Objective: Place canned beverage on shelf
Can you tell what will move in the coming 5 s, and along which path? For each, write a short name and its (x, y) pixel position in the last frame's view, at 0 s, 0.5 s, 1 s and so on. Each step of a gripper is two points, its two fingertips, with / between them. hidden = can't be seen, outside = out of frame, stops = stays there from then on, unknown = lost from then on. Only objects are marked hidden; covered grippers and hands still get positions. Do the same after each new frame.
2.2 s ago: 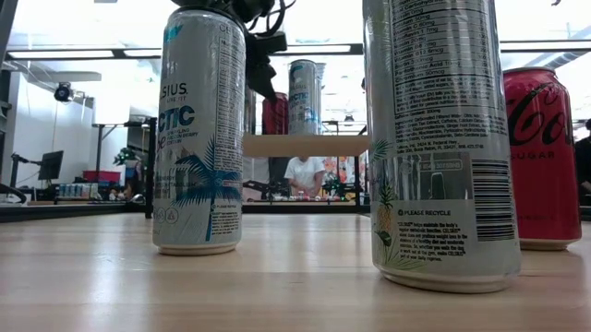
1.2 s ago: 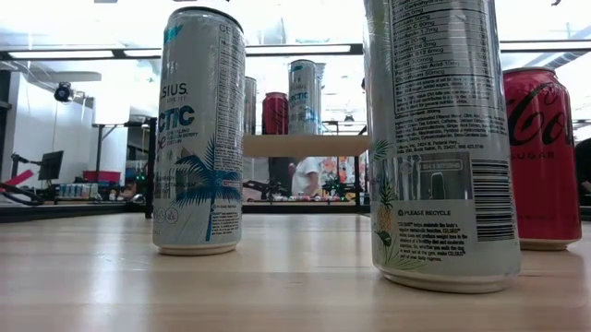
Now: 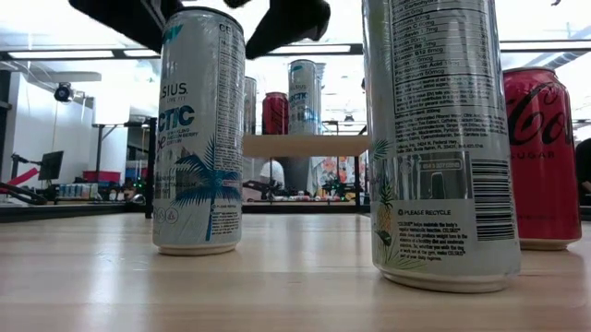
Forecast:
white and blue Celsius Arctic can: (199, 131) (200, 131) (201, 131) (241, 51) (285, 48) (301, 77) (301, 86) (302, 91) stops
robot's left gripper: (171, 55)/(171, 55) (166, 75)/(166, 75) (168, 79)/(168, 79) (201, 28)/(201, 28) (249, 33)/(249, 33) (279, 78)/(279, 78) (283, 90)/(283, 90) (288, 97)/(288, 97) (290, 95)/(290, 95) (293, 90)/(293, 90) (292, 88)/(292, 88)
robot's right gripper: (224, 1)/(243, 53) (186, 54)/(214, 101) (170, 50)/(197, 89) outside (283, 15)/(289, 27) (296, 44)/(304, 54) (290, 61)/(300, 69) (293, 64)/(304, 72) (293, 65)/(306, 73) (293, 55)/(306, 64) (297, 38)/(310, 47)

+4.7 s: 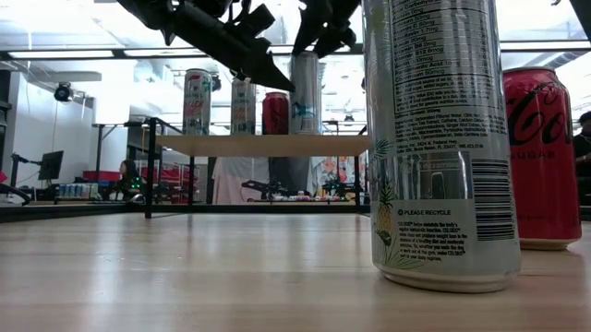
robot's left gripper: (293, 89)/(293, 89) (286, 83)/(286, 83) (281, 67)/(281, 67) (281, 80)/(281, 80) (282, 84)/(282, 84) (289, 93)/(289, 93) stops
robot's right gripper: (295, 52)/(309, 60) (305, 27)/(317, 37) (325, 35)/(326, 36) (326, 74)/(326, 74) (319, 76)/(319, 76) (319, 76)/(320, 76) (320, 77)/(320, 77) (325, 79)/(325, 79) (329, 78)/(329, 78) (323, 85)/(323, 85) (332, 81)/(332, 82)

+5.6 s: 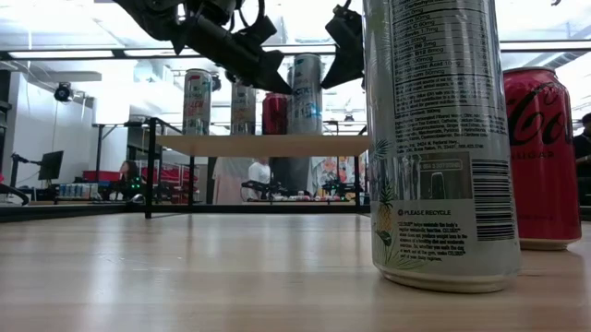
robot's left gripper: (292, 91)/(292, 91) (290, 90)/(290, 90) (282, 94)/(282, 94) (289, 100)/(289, 100) (294, 103)/(294, 103) (289, 103)/(289, 103) (273, 54)/(273, 54) outside outside outside outside
robot's right gripper: (322, 84)/(323, 84) (325, 85)/(325, 85) (325, 85)/(326, 85) (329, 87)/(329, 87) (330, 88)/(330, 88) (331, 87)/(331, 87) (328, 49)/(328, 49) outside (502, 2)/(502, 3) outside outside

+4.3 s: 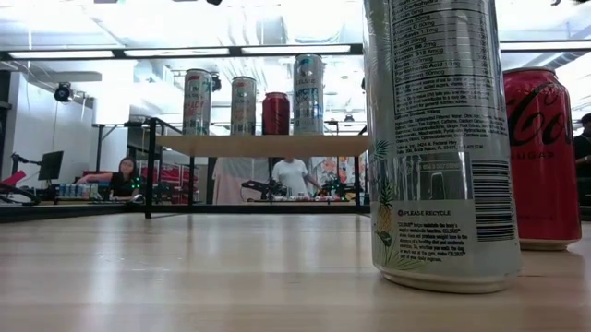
red Coca-Cola can with white lettering: hidden hidden hidden hidden hidden (574, 9) (384, 24) (334, 48) (329, 51) (326, 43) (303, 25)
robot's left gripper: outside outside outside outside outside outside outside (306, 20)/(318, 25) (317, 42)/(334, 52) (315, 52)/(335, 68) (313, 51)/(330, 61)
robot's right gripper: outside outside outside outside outside outside outside/(418, 19) (339, 20)/(359, 50) (331, 22)/(352, 53) (328, 15)/(348, 48) outside/(350, 45)

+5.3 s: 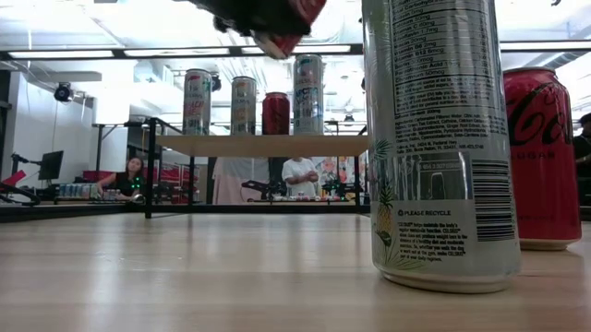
red Coca-Cola can with white lettering: (290, 14) (257, 47) (261, 82) (261, 96) (259, 100) (259, 103) (257, 104) stops
robot's left gripper: (291, 34)/(308, 33) (260, 72)/(277, 60) (262, 101)/(281, 94) (260, 110)/(280, 104) (258, 113)/(278, 107) (256, 116)/(277, 111) (257, 122)/(280, 116) (255, 118)/(279, 112) (251, 99)/(275, 90) (255, 74)/(279, 64) (237, 37)/(260, 37)

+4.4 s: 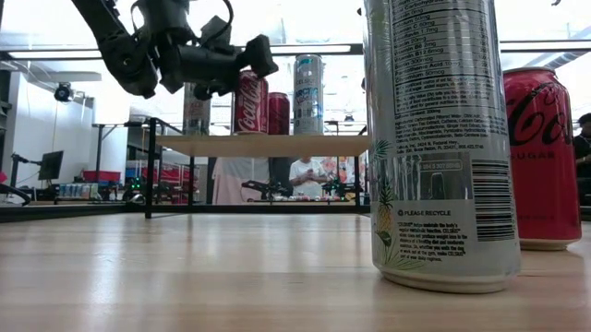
red Coca-Cola can with white lettering: (251, 102) (253, 102) (254, 102) (262, 103) (274, 106) (276, 107) stops
robot's left gripper: (253, 79)/(277, 69) (236, 36)/(262, 31) (226, 91)/(226, 91) (244, 112)/(244, 112) (248, 108)/(248, 108) (266, 104)/(266, 104) (262, 109)/(262, 109) (277, 114)/(277, 114) (265, 113)/(265, 113) (269, 75)/(269, 75) (260, 61)/(260, 61)
robot's right gripper: outside/(358, 7) outside/(359, 8) outside/(358, 8) outside/(358, 8) outside/(360, 11) outside/(361, 11) outside/(361, 11) outside/(361, 14) outside/(362, 18) (437, 85)/(468, 91) (454, 117)/(483, 114)

